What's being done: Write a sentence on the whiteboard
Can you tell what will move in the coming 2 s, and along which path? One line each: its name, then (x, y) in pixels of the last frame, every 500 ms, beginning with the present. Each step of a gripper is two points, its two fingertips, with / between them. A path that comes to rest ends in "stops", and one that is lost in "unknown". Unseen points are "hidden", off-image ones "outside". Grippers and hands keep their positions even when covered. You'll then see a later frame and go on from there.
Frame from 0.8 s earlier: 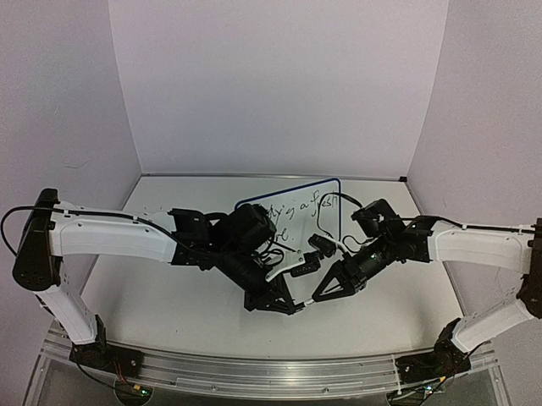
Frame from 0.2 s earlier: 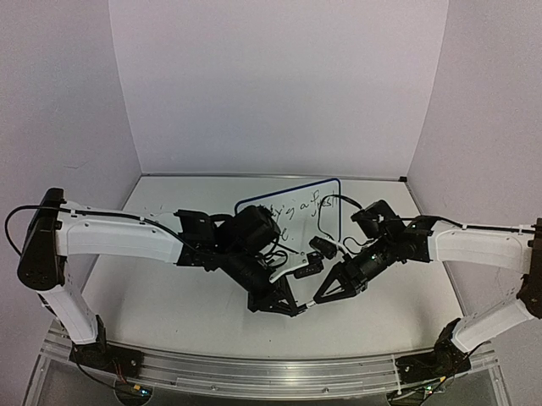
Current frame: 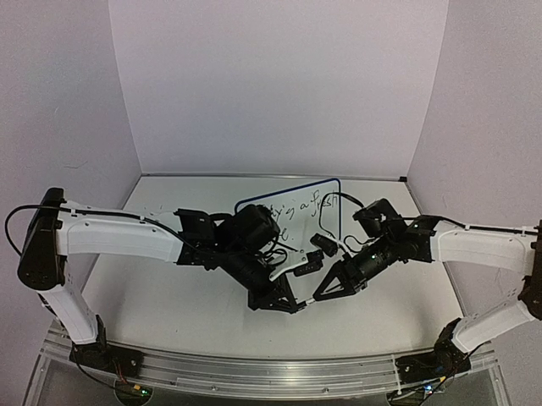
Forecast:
white marker pen: (322, 294) (340, 271) (346, 284) (352, 277) (352, 276)
black marker cap: (300, 306) (318, 275) (326, 289) (332, 278) (332, 275)
left gripper: (294, 312)/(297, 306) (270, 246)/(270, 241) (230, 231)/(230, 227) (202, 224)/(201, 220) (163, 217)/(164, 208)
right gripper: (313, 295)/(316, 301) (333, 269)/(335, 273) (338, 281)/(342, 285) (346, 271)/(372, 278) (379, 245)/(384, 251)

